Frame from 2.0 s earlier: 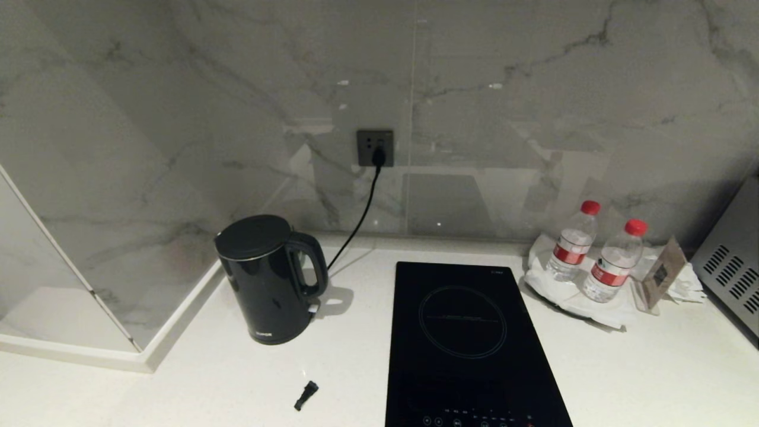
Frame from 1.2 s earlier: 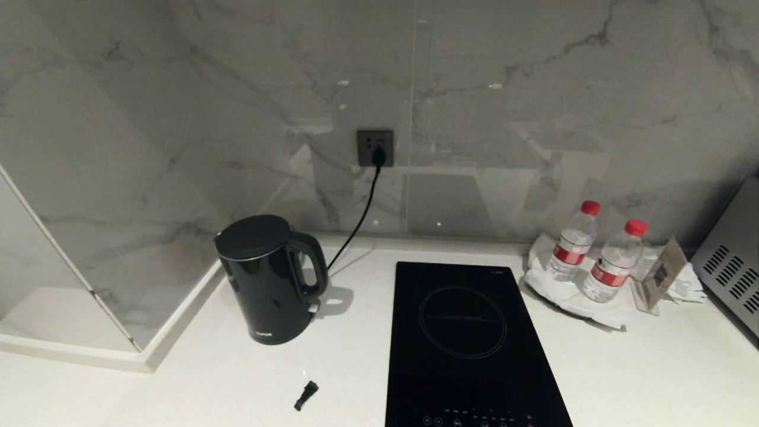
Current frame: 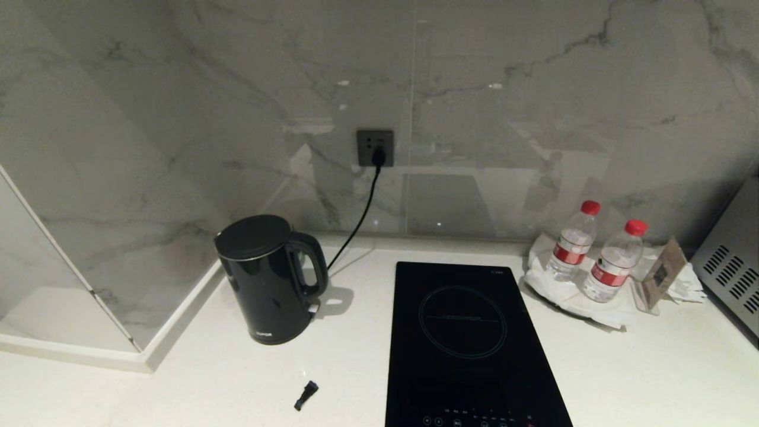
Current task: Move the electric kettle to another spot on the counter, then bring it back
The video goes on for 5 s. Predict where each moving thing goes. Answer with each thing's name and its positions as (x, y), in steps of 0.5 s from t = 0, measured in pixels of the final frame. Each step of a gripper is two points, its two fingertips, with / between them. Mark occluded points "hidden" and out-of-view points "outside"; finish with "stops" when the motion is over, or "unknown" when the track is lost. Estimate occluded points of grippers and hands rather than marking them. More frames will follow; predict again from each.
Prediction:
robot's left gripper: outside outside (94, 308)/(96, 308) (239, 299)/(241, 300) (331, 277)/(334, 277) (353, 282)/(355, 282) (348, 272)/(350, 272) (334, 274)/(353, 275) (315, 272)/(357, 273) (308, 267)/(356, 267) (312, 255)/(362, 254)

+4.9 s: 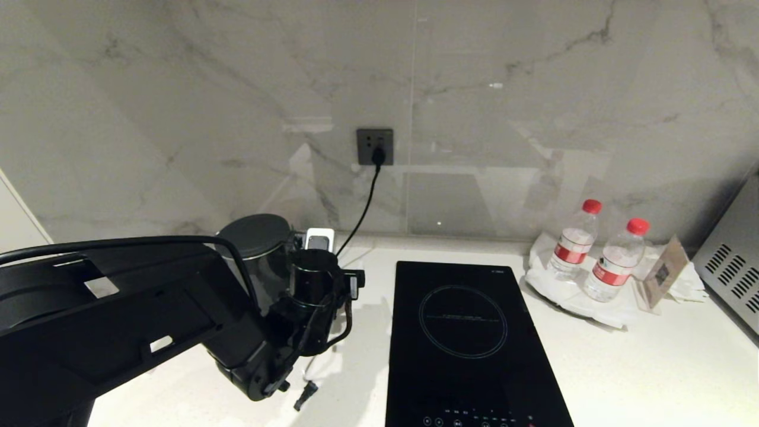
black electric kettle: (268, 280) (268, 280) (268, 280) (268, 280) (268, 280) (270, 279) (269, 276) (263, 268) (254, 262) (227, 266) (181, 278)
robot's left gripper: (311, 256)/(361, 256) (316, 252)/(364, 251) (313, 248)/(361, 246) (308, 247)/(356, 244) (306, 247)/(349, 244) (321, 249)/(332, 248) (321, 242)/(332, 241) (316, 224)/(328, 223) (311, 215)/(324, 214) (287, 222)/(302, 221) (247, 228)/(263, 227)

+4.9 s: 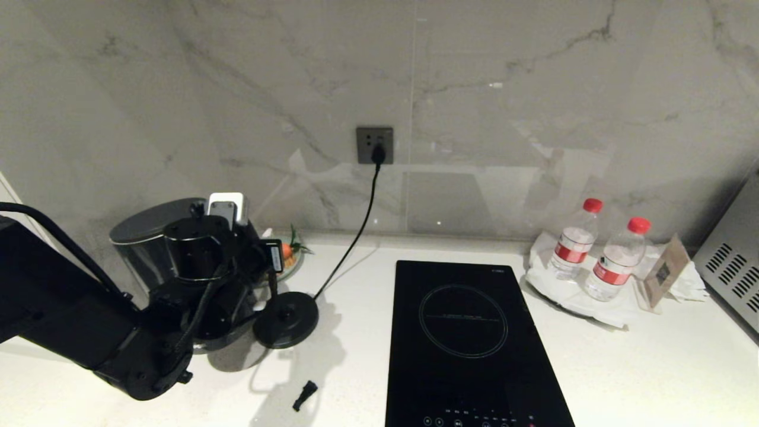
black electric kettle: (185, 275) (152, 294) (133, 312) (115, 330) (97, 348) (93, 348) (90, 347) stops
robot's left gripper: (252, 225)/(268, 225) (226, 239)/(243, 238) (210, 262)/(228, 260) (191, 278)/(210, 276) (176, 282)/(196, 279) (173, 282)/(192, 279) (171, 280)/(191, 277) (165, 280)/(186, 277) stops

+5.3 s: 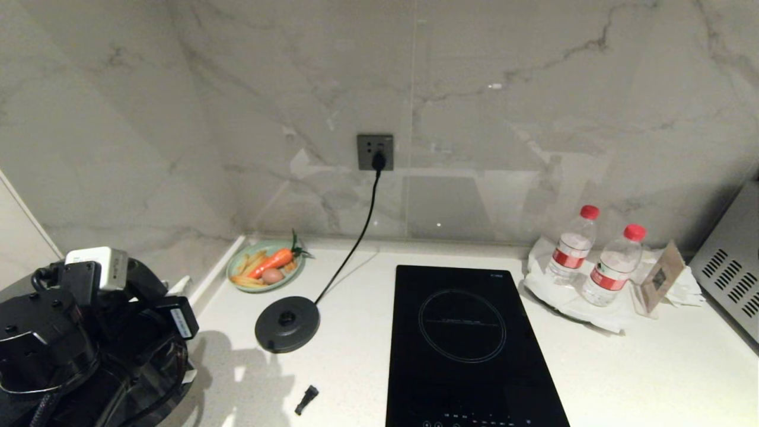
black electric kettle: (85, 344) (74, 353) (63, 360) (52, 366) (55, 364) (57, 361) (62, 349) (68, 338) (73, 328) (72, 335) (72, 345)
robot's left gripper: (163, 276)/(184, 273) (148, 293)/(170, 289) (122, 303)/(144, 298) (112, 302)/(135, 297) (112, 299)/(135, 294) (114, 294)/(137, 289) (105, 295)/(129, 289) (99, 280)/(122, 274) (116, 265)/(136, 260) (112, 275)/(131, 270) (116, 297)/(135, 292)

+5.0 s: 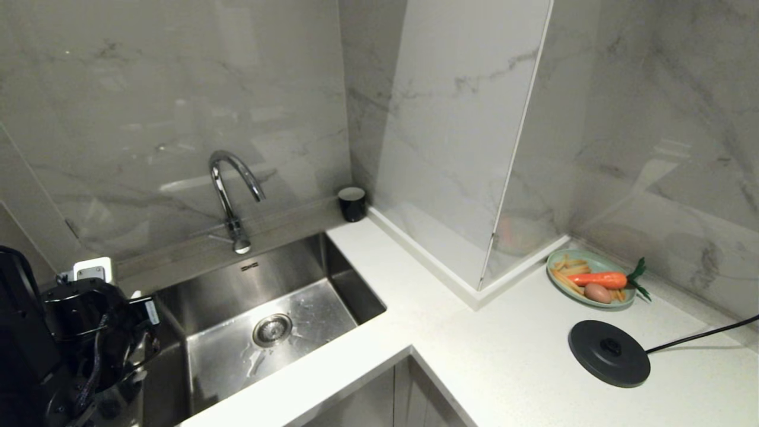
black electric kettle: (72, 345) (68, 354) (68, 358) (68, 360) (68, 362) stops
robot's left gripper: (116, 297)/(135, 292) (120, 315)/(137, 310) (120, 326)/(137, 321) (121, 328)/(139, 323) (106, 333)/(153, 319) (95, 343)/(157, 324) (93, 346)/(158, 320) (109, 339)/(174, 314) (103, 346)/(172, 319) (90, 359)/(163, 330) (75, 362)/(152, 332)

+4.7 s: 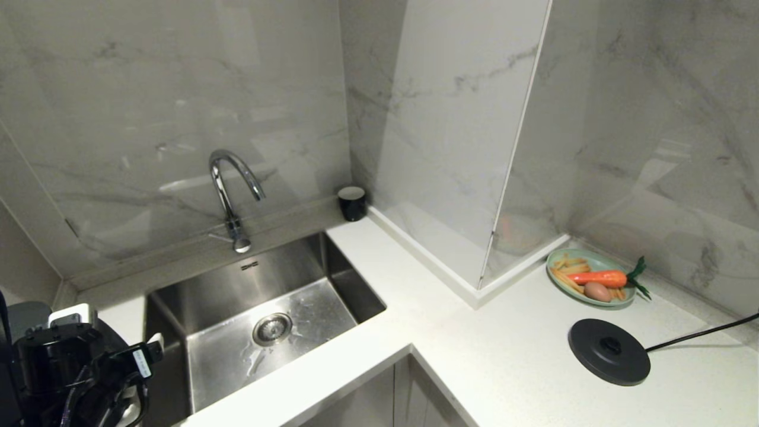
black electric kettle: (71, 366) (71, 366) (71, 366) (71, 366) (97, 355) (178, 320) (205, 310) (201, 312) (90, 359) (84, 364) (83, 363)
robot's left gripper: (83, 362)/(158, 333) (71, 358)/(149, 327) (61, 357)/(142, 325) (50, 374)/(137, 342) (39, 374)/(130, 342) (47, 368)/(131, 338) (61, 359)/(143, 333) (71, 359)/(150, 335) (72, 356)/(155, 332) stops

